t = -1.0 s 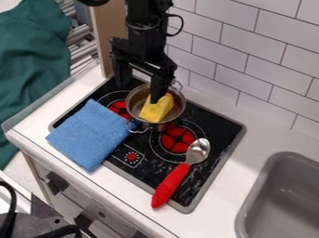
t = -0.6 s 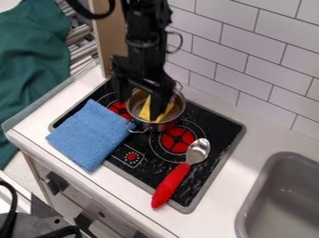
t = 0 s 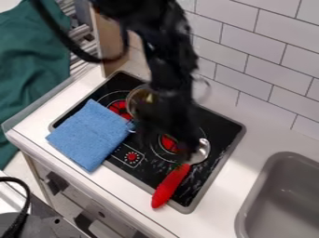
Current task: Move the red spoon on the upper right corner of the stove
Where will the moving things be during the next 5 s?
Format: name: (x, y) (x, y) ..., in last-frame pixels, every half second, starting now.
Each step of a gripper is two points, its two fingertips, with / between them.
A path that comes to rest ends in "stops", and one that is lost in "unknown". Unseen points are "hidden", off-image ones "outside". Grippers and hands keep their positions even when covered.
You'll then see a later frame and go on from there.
red-handled spoon: (181, 173) (181, 173) (181, 173) (178, 173) (184, 168) (210, 152) (237, 136) (229, 131) (228, 126) stops
black robot gripper: (142, 147)/(184, 162) (154, 166)/(194, 183) (157, 172)/(196, 189) (168, 173)/(190, 183) (176, 167)/(195, 178) (202, 152)/(220, 162) (229, 137)/(246, 145) (221, 132)/(237, 139) (219, 125)/(238, 133) (209, 117)/(237, 128) (200, 109)/(235, 123)

